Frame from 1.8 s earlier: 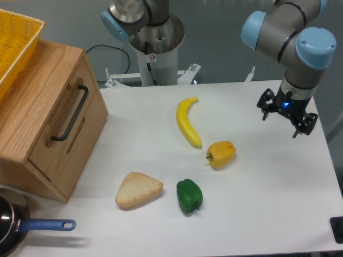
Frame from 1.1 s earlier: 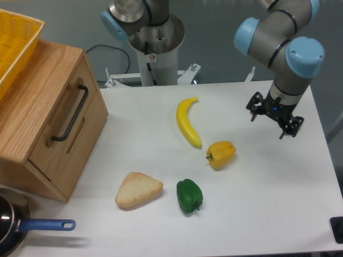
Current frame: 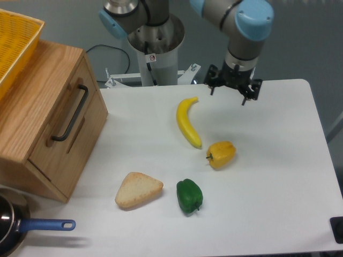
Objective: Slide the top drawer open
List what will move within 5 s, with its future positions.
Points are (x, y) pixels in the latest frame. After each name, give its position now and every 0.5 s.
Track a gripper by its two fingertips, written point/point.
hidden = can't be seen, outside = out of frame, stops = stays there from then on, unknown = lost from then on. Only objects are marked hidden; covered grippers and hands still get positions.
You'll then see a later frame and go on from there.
gripper: (244, 105)/(215, 95) (214, 97)/(182, 93) (170, 108)/(138, 100) (148, 111)/(115, 102) (125, 117)/(92, 106) (115, 116)/(83, 104) (109, 117)/(77, 105) (108, 118)/(76, 106) (105, 118)/(73, 105) (105, 121)/(74, 109) (107, 124)/(75, 112)

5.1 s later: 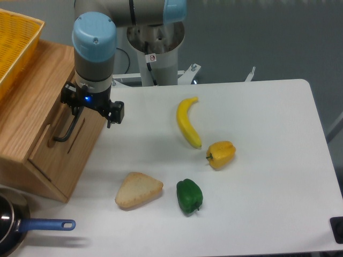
wooden drawer with black handle: (24, 114) (27, 114) (33, 116) (42, 118) (50, 120) (58, 122) (66, 125) (74, 127) (82, 129) (89, 131) (94, 132)
gripper: (108, 125)/(76, 113) (111, 127)/(79, 115) (115, 129)/(84, 117) (128, 130)/(96, 120) (137, 131)/(104, 122) (145, 133)/(112, 123) (156, 132)/(124, 124) (164, 131)/(132, 124) (175, 130)/(143, 123) (183, 129)/(150, 122) (186, 128)/(154, 121)

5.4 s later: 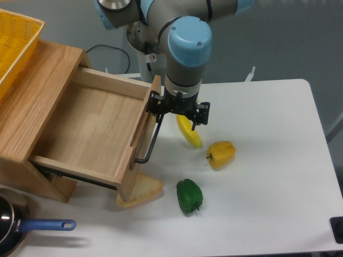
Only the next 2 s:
gripper: (192, 127)/(159, 120) (196, 127)/(164, 120) (198, 123)/(165, 116) (205, 115)/(170, 108) (253, 110)/(220, 101)

